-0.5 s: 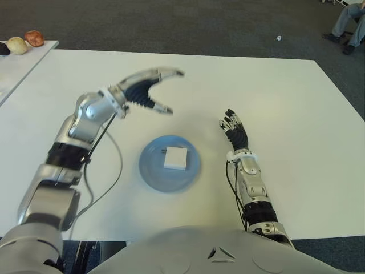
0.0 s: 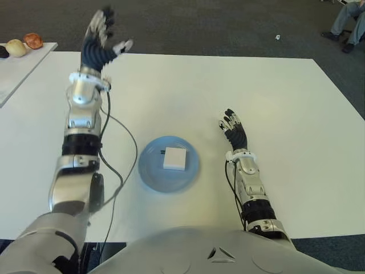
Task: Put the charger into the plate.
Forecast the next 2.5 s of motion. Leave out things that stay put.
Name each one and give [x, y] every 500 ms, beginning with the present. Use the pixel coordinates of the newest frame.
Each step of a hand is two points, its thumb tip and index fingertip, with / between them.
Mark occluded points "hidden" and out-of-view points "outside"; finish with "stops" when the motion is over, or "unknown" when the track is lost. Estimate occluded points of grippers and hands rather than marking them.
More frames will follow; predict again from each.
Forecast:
left robot hand: [131, 42]/[108, 8] [140, 93]/[122, 77] [144, 115]/[128, 100] [145, 127]/[130, 110] stops

